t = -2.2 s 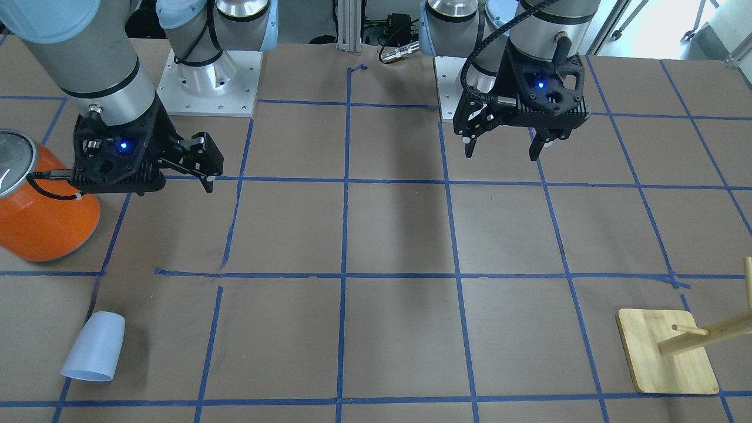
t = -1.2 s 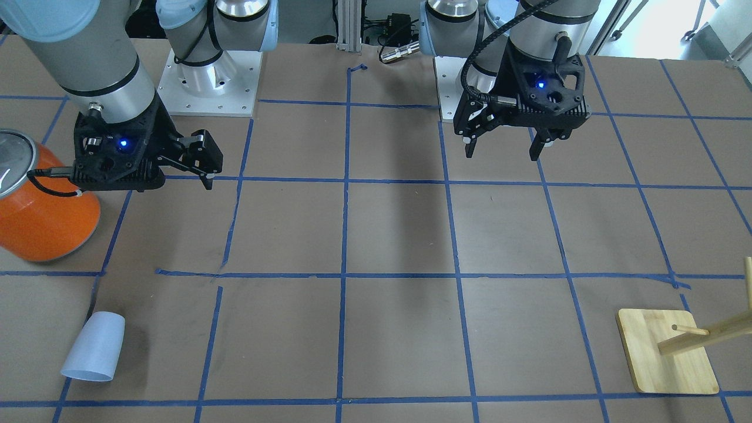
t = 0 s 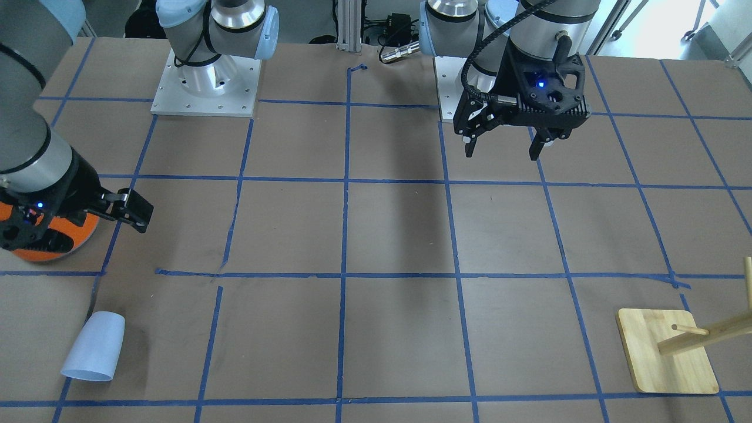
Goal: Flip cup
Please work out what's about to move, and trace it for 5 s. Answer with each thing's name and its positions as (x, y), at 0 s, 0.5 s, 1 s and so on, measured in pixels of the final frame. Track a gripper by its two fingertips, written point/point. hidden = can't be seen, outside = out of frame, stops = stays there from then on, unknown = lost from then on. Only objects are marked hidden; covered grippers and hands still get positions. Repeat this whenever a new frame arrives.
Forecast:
light blue cup: (95, 347) (95, 347) (95, 347) (95, 347) (95, 354) (100, 363) (221, 351) (293, 331) (342, 309) (391, 286) (394, 288)
robot's left gripper: (529, 158)/(470, 155) (529, 158)/(470, 155) (529, 158)/(471, 155) (529, 158)/(471, 155) (529, 158)/(471, 155) (529, 158)/(471, 155) (529, 158)/(471, 155) (530, 158)/(471, 155) (530, 158)/(472, 156) (537, 168)/(477, 165) (543, 196)/(488, 191)
robot's right gripper: (145, 227)/(87, 222) (123, 293)/(68, 289) (123, 323)/(71, 320) (130, 338)/(81, 336) (126, 348)/(81, 346) (129, 360)/(86, 359) (228, 344)/(183, 353) (342, 308)/(314, 332) (388, 279)/(385, 308) (388, 275)/(393, 305) (386, 277)/(392, 306)

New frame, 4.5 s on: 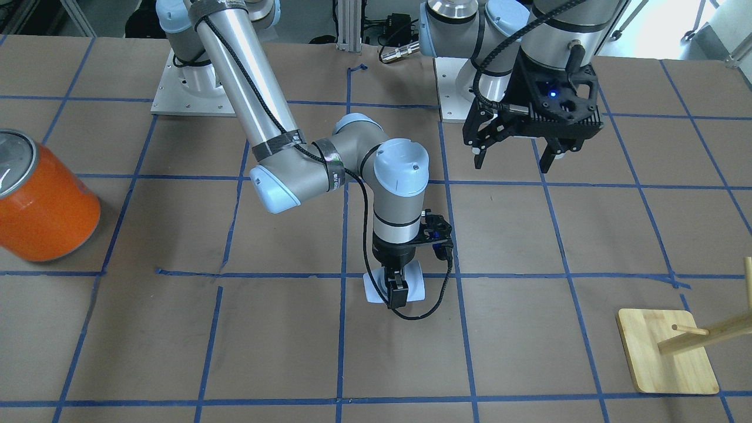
light blue cup: (395, 284) (394, 289) (394, 293) (394, 295) (394, 295) (394, 295) (401, 299) (434, 315) (467, 331) (501, 344) (535, 341)
robot's left gripper: (539, 170)/(479, 166) (542, 199)/(487, 194) (541, 234)/(494, 228) (522, 259)/(485, 250) (472, 273)/(447, 264) (420, 279)/(404, 267) (393, 286)/(386, 279) (390, 286)/(389, 285) (419, 314)/(418, 313) (487, 335)/(484, 335) (522, 331)/(519, 330)
robot's right gripper: (388, 276)/(393, 305) (386, 277)/(392, 306) (385, 275)/(392, 309) (380, 269)/(386, 307) (286, 260)/(266, 308) (196, 265)/(140, 297) (180, 230)/(115, 236) (183, 214)/(120, 214) (187, 201)/(125, 200) (197, 192)/(135, 193) (202, 191)/(139, 192)

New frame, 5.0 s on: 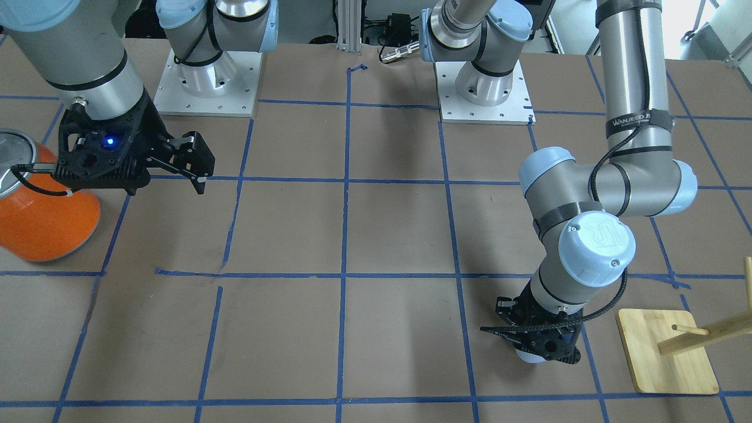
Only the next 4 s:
robot's left gripper: (521, 332)/(518, 331) (531, 330)/(515, 326) (559, 313)/(507, 301) (578, 233)/(517, 223) (574, 168)/(513, 162) (538, 154)/(480, 154) (552, 163)/(489, 163) (545, 163)/(485, 163) (532, 158)/(474, 157)
robot's right gripper: (202, 191)/(139, 192) (201, 188)/(138, 189) (202, 180)/(140, 181) (204, 180)/(143, 181) (205, 180)/(144, 181) (206, 175)/(146, 175) (205, 171)/(145, 171) (189, 170)/(126, 168) (186, 167)/(123, 165)

